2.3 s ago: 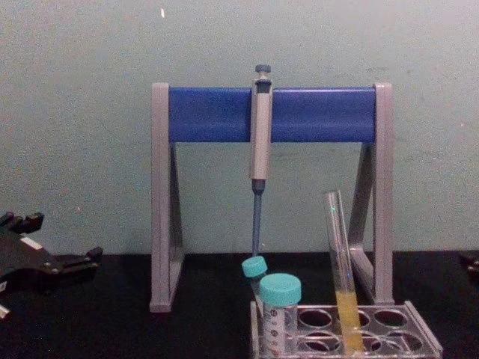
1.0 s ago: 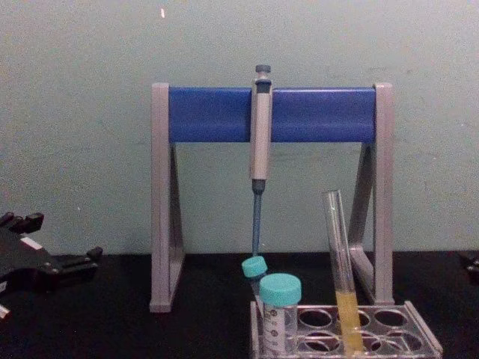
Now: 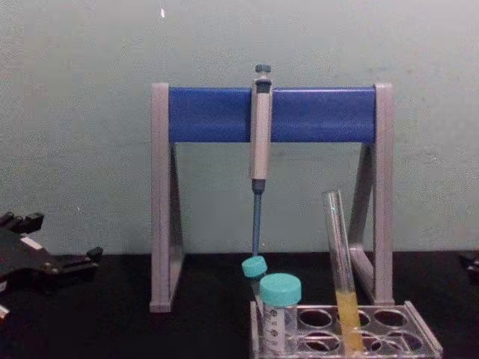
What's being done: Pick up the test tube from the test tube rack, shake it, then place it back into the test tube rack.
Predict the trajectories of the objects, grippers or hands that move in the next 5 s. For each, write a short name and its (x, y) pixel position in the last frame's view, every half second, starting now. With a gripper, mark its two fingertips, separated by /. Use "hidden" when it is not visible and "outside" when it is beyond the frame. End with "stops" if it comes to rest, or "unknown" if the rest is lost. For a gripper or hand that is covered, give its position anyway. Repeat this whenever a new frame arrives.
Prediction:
right gripper: (463, 260)/(478, 239) (454, 233)/(478, 214) (430, 220)/(462, 201) (384, 227)/(419, 206) (337, 235)/(376, 212) (318, 238)/(357, 216) (318, 238)/(355, 217) (317, 238)/(352, 219) (324, 233)/(344, 222) (330, 230)/(341, 224) (330, 230)/(341, 224)

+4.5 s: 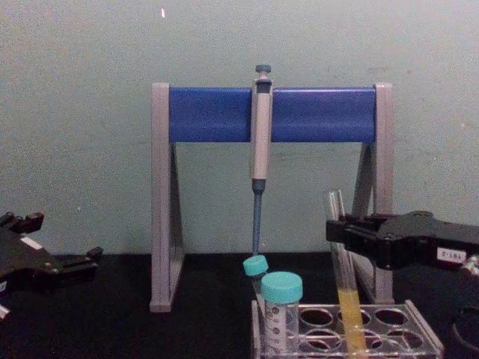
glass test tube with yellow liquid: (347, 280) (347, 280) (355, 232) (363, 184) (380, 171) (403, 181) (426, 190) (411, 185) (385, 177) (376, 170) (433, 175)
right gripper: (330, 230)/(341, 224) (330, 230)/(341, 224) (343, 182)/(356, 177) (357, 134)/(371, 129) (376, 119)/(391, 114) (399, 127)/(414, 121) (423, 135)/(436, 127) (408, 127)/(422, 121) (384, 116)/(398, 111) (377, 106)/(391, 102) (429, 116)/(443, 111)

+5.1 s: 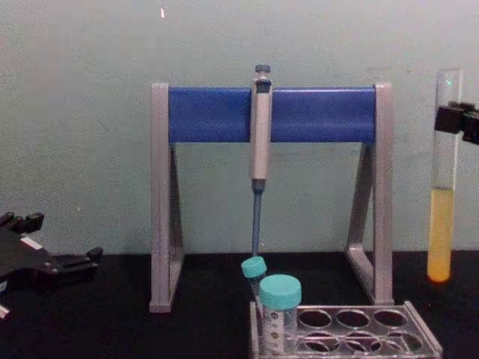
glass test tube with yellow liquid: (444, 176) (391, 171) (390, 172) (389, 174) (388, 176) (376, 193) (363, 209) (356, 225) (352, 242) (350, 257) (345, 270)
right gripper: (439, 119)/(453, 113) (387, 117)/(400, 112) (386, 117)/(399, 113) (385, 118)/(398, 113) (384, 118)/(397, 114) (371, 135)/(384, 131) (358, 152)/(371, 147) (350, 169)/(362, 165) (343, 186)/(356, 181) (339, 203)/(351, 198) (336, 218)/(348, 212)

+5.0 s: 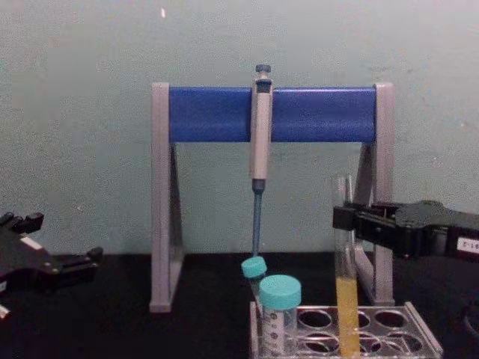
glass test tube with yellow liquid: (345, 270) (346, 276) (348, 280) (347, 281) (344, 282) stops
right gripper: (336, 218)/(348, 212) (336, 225)/(348, 219) (337, 231)/(349, 225) (334, 233)/(350, 224) (329, 235)/(352, 220) (329, 226)/(360, 205) (371, 176)/(415, 158) (430, 215)/(478, 199) (432, 230)/(478, 212) (434, 245)/(478, 225) (435, 248)/(478, 227)

